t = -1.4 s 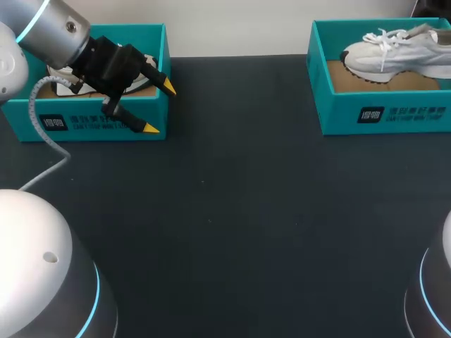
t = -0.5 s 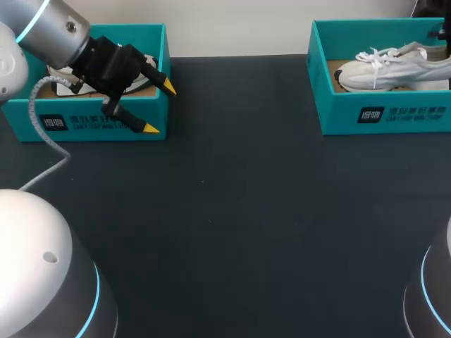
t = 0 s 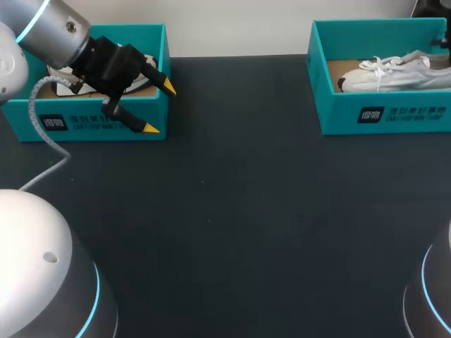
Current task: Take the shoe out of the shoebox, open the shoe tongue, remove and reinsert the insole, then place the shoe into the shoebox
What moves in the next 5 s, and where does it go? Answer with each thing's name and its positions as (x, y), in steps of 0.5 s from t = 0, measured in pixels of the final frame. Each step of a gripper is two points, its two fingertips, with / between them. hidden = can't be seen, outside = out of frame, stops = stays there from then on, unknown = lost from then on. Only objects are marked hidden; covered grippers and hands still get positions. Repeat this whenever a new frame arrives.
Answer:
white sneaker: (399, 77) (398, 85) (397, 92) (397, 98) stops
robot's left gripper: (172, 100)/(158, 134) (172, 100)/(158, 134) (172, 100)/(158, 134) (172, 100)/(158, 134) (172, 100)/(158, 134) (172, 100)/(158, 134) (172, 100)/(158, 134) (172, 100)/(158, 134) (172, 100)/(158, 134) (149, 83)/(123, 114) (145, 79)/(109, 97)
robot's right gripper: outside outside (450, 99)/outside (447, 104)/outside (440, 103)/outside (443, 93)/outside (434, 76)/outside (405, 84)/(444, 85) (373, 101)/(413, 99) (376, 103)/(416, 102) (377, 103)/(416, 102)

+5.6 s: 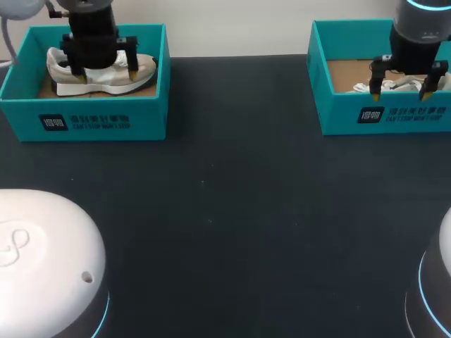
beige sneaker: (99, 69) (99, 69) (99, 69) (99, 69) (99, 69) (99, 69) (99, 69) (99, 69) (98, 67) (93, 54) (85, 30)
robot's left gripper: (128, 81)/(88, 85) (85, 67)/(47, 67) (63, 63)/(26, 60) (62, 61)/(26, 59) (61, 54)/(26, 54) (60, 55)/(36, 55) (59, 60)/(41, 60) (61, 69)/(45, 69) (55, 77)/(50, 76) (47, 61)/(41, 61) (32, 27)/(26, 27)

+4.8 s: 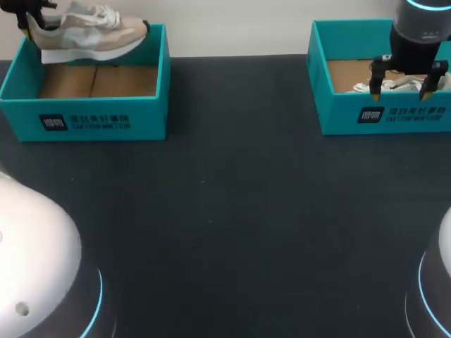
beige sneaker: (86, 35) (83, 24) (80, 13) (105, 32) (137, 59) (168, 88) (197, 124) (206, 142) (214, 159) (223, 177) (228, 194)
robot's left gripper: (38, 41)/(32, 40) (23, 17)/(16, 16) (24, 18)/(17, 18) (35, 38)/(28, 38) (69, 65)/(62, 65) (105, 99)/(97, 98) (125, 127)/(117, 127) (134, 142)/(126, 141) (134, 147)/(126, 145) (151, 179)/(144, 178) (166, 201)/(158, 200)

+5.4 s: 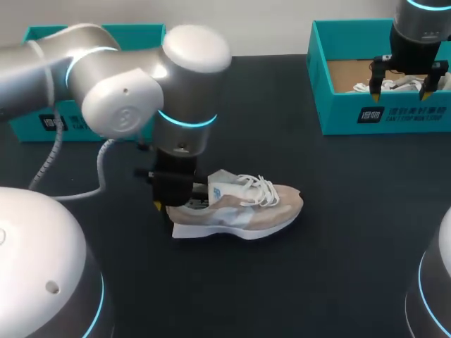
robot's left gripper: (168, 210)/(161, 210) (172, 219)/(161, 218) (189, 204)/(150, 204) (160, 193)/(118, 204) (150, 188)/(111, 206) (130, 180)/(98, 209) (116, 177)/(97, 211) (112, 178)/(100, 213) (128, 194)/(118, 228) (133, 200)/(124, 234) (138, 203)/(131, 235)

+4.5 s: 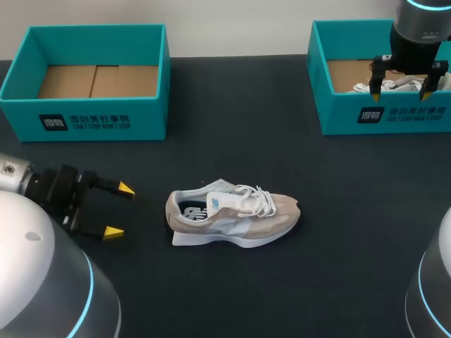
robot's left gripper: (133, 200)/(124, 234) (138, 203)/(131, 235) (157, 205)/(156, 237) (177, 203)/(176, 235) (188, 209)/(188, 240) (191, 211)/(192, 240) stops
robot's right gripper: (377, 103)/(416, 102) (377, 103)/(416, 102) (377, 103)/(416, 102) (377, 103)/(416, 102) (377, 103)/(416, 102) (377, 103)/(416, 102) (377, 103)/(416, 102) (346, 119)/(385, 120) (286, 146)/(326, 150) (249, 165)/(289, 172) (245, 168)/(286, 174)

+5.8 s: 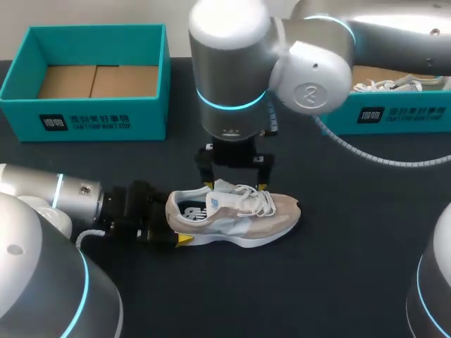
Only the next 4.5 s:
robot's right gripper: (214, 190)/(255, 192) (205, 206)/(245, 203) (200, 213)/(238, 206) (210, 215)/(246, 204) (216, 218)/(250, 205) (227, 207)/(261, 193) (232, 200)/(242, 196) (250, 196)/(251, 196) (276, 196)/(278, 196) (278, 213)/(298, 210)

